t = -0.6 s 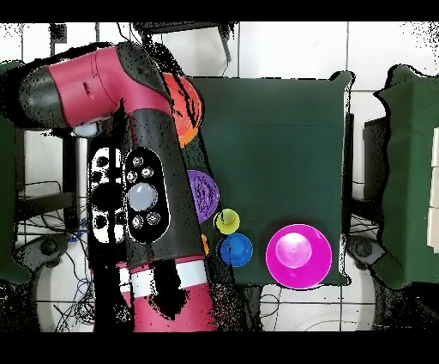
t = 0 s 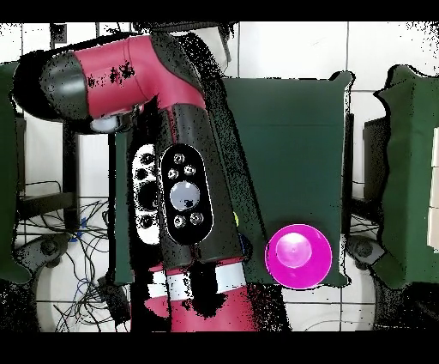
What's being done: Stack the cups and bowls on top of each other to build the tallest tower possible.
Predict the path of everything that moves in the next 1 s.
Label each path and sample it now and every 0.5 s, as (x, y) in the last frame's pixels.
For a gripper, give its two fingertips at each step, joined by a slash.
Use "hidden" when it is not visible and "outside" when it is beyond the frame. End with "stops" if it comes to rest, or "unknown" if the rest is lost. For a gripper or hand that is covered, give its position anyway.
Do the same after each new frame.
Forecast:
gripper: (127, 106)/(144, 104) (151, 100)/(168, 95) (183, 65)/(201, 58)

